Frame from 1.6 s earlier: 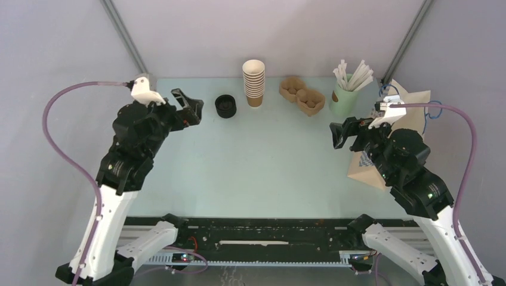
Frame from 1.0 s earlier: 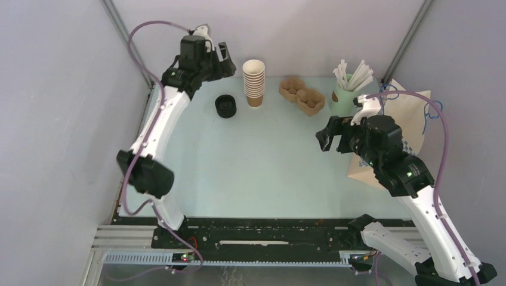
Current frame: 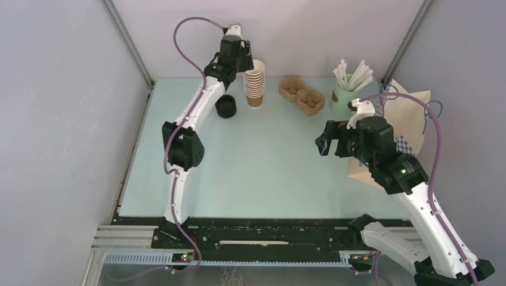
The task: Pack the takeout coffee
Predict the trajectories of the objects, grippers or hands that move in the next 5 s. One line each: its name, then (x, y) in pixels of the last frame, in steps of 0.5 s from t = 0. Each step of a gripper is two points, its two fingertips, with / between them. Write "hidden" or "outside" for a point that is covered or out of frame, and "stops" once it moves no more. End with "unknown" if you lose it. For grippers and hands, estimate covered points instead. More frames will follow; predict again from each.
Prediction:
brown paper cup: (254, 74) (254, 74) (254, 74) (254, 74) (254, 74) (254, 75) (255, 75) (255, 75) (248, 58) (236, 31) (250, 101)
robot's left gripper: (239, 62)/(251, 61) (241, 65)/(249, 64) (244, 65)/(247, 65) (244, 65)/(247, 65) (243, 65)/(246, 65) (243, 66)/(246, 66) (245, 67)/(245, 67) (245, 66)/(245, 66) (244, 59)/(244, 59) (225, 24)/(225, 24) (253, 118)/(253, 118)
robot's right gripper: (318, 140)/(342, 138) (317, 141)/(341, 139) (317, 142)/(341, 140) (317, 142)/(340, 140) (316, 142)/(339, 141) (316, 142)/(339, 141) (316, 142)/(339, 141) (316, 142)/(339, 140) (316, 142)/(339, 140) (315, 140)/(338, 139) (310, 157)/(331, 151)

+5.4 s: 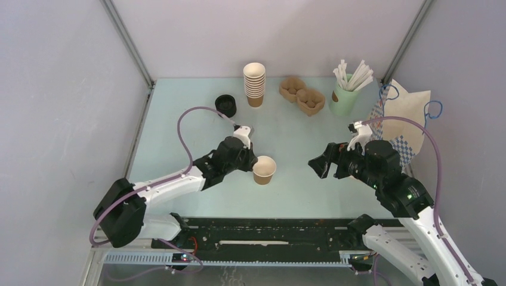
robot's left gripper: (257, 159)/(257, 159) (257, 153)/(263, 154) (214, 124)/(231, 119) (208, 107)/(219, 104) (212, 105)/(221, 103) (214, 107)/(218, 105) stops
robot's right gripper: (309, 162)/(329, 158) (309, 160)/(328, 157) (307, 160)/(327, 157) (306, 160)/(326, 157) (306, 159)/(326, 157) (305, 159)/(325, 157) (305, 159)/(325, 157) (305, 159)/(325, 157) (305, 159)/(325, 157) (303, 158)/(322, 156) (287, 149)/(306, 148)

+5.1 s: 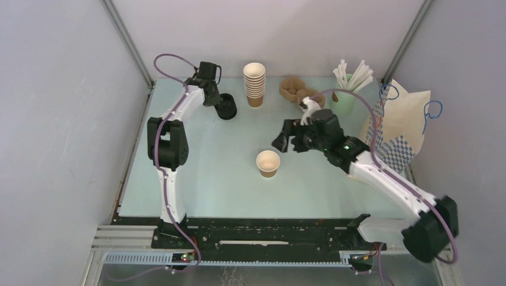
black plastic lid: (224, 102) (224, 102) (224, 100) (223, 101) (224, 100) (224, 100) (240, 100) (256, 100) (264, 105) stops
robot's left gripper: (214, 104)/(214, 104) (214, 103)/(214, 103) (215, 102)/(215, 102) (213, 102)/(213, 102) (214, 103)/(214, 103) (215, 103)/(215, 103) (216, 93)/(216, 93) (254, 103)/(254, 103) (268, 107)/(268, 107) (271, 108)/(271, 108) (272, 110)/(272, 110)
robot's right gripper: (273, 143)/(291, 141) (238, 116)/(254, 118) (233, 111)/(244, 116) (234, 111)/(243, 118) (233, 105)/(240, 113) (233, 105)/(240, 113) (243, 107)/(252, 115) (265, 123)/(275, 117) (270, 126)/(281, 121) (265, 115)/(277, 112) (264, 112)/(276, 109)

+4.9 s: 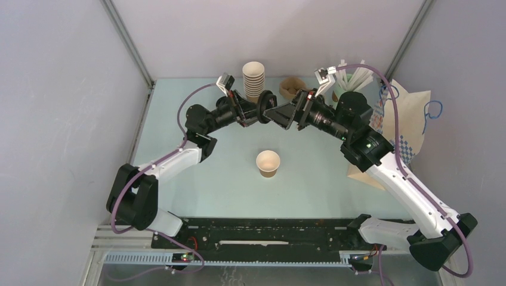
black plastic lid: (267, 107) (268, 107) (268, 107) (266, 129) (263, 156) (267, 159) stops
robot's left gripper: (272, 110)/(272, 110) (272, 110)/(272, 110) (272, 112)/(272, 111) (220, 130)/(230, 124) (210, 147)/(225, 143) (214, 149)/(228, 145) stops
robot's right gripper: (264, 112)/(276, 109) (265, 110)/(276, 109) (265, 110)/(276, 109) (267, 127)/(282, 125) (257, 156)/(272, 147) (260, 159)/(275, 150) (262, 160)/(277, 151) stops

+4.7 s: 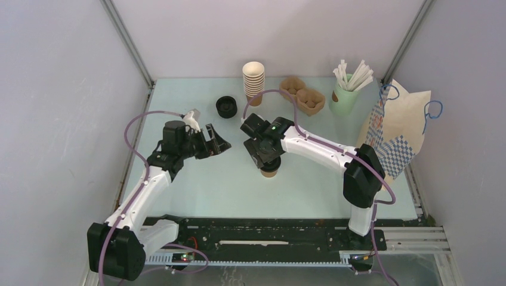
robot's left gripper: (215, 149)/(230, 145) (217, 148)/(231, 145) (233, 151)/(245, 147) (251, 157)/(261, 153) (254, 161)/(262, 158) (256, 162)/(262, 159) (257, 161)/(263, 158) (257, 161)/(261, 160) (249, 167)/(260, 162) (249, 164)/(255, 160) (251, 163)/(255, 161)
robot's right gripper: (263, 163)/(278, 154) (261, 164)/(280, 153) (261, 158)/(281, 148) (273, 158)/(286, 160) (273, 159)/(281, 161) (275, 159)/(280, 162) (276, 159)/(279, 162) (275, 160)/(277, 163) stops

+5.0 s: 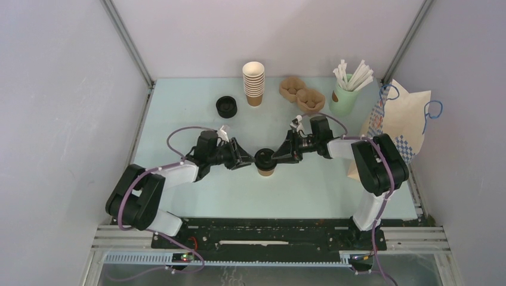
robot's left gripper: (251, 163)/(255, 161) (250, 162)/(254, 160) (249, 160)/(254, 158) (247, 160)/(254, 158) (237, 163)/(250, 159) (246, 167)/(259, 163) (249, 165)/(261, 161) (253, 164)/(262, 160) (251, 161)/(260, 157) stops
robot's right gripper: (272, 159)/(276, 163) (271, 158)/(275, 162) (268, 154)/(276, 160) (269, 156)/(275, 162) (269, 157)/(276, 162) (268, 156)/(276, 163) (266, 161)/(273, 167) (269, 163)/(273, 169) (265, 151)/(272, 159) (262, 145)/(269, 153) (263, 146)/(271, 153)

